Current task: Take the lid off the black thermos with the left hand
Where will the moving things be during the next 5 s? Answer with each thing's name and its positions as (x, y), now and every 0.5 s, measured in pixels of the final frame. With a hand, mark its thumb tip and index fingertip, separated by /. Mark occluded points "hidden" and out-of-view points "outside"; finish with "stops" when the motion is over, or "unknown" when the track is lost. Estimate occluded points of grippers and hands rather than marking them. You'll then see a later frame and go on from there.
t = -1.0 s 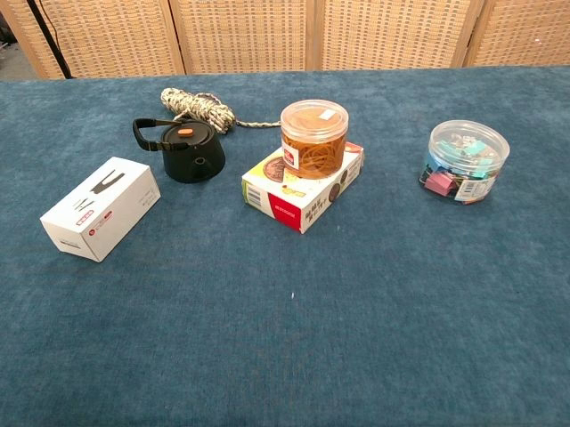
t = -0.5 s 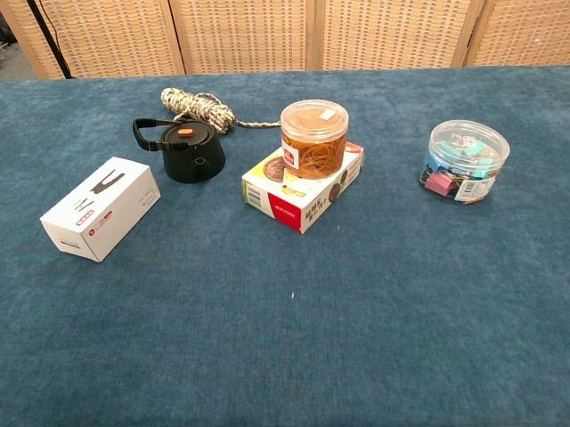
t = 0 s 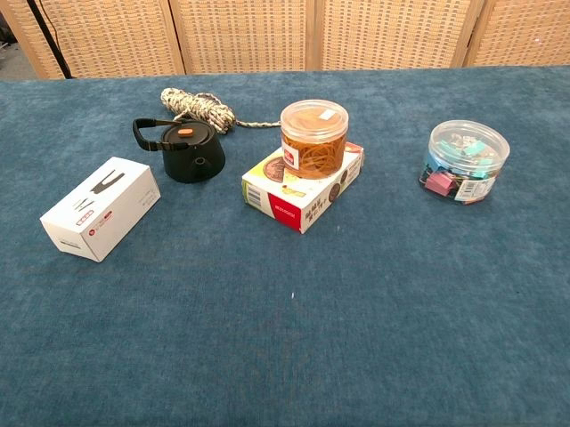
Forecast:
black lid with orange knob: (188, 134) (188, 134) (188, 134) (188, 134) (188, 134) (188, 134) (188, 134) (186, 128) (176, 97) (111, 110) (126, 150)
left robot hand: outside (56, 47)/(67, 26) (134, 119)/(154, 93) (161, 130)/(174, 114) (175, 134)/(185, 124) (181, 138)/(188, 128) (184, 140)/(190, 129) (182, 133)/(187, 121) (171, 99)/(176, 87) (104, 112)/(109, 101) (121, 153)/(126, 141)

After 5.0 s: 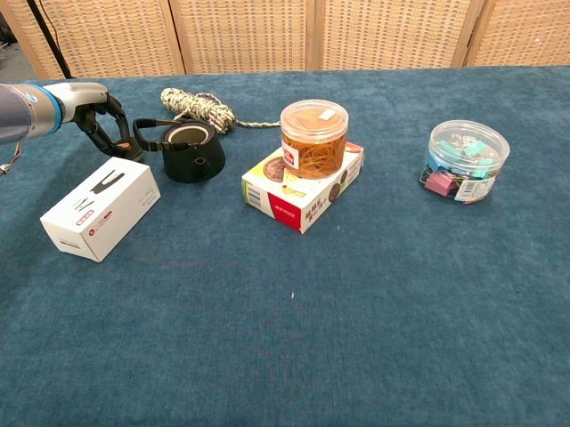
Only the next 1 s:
left robot hand: (121, 153)/(126, 141) (109, 144)/(114, 79) outside

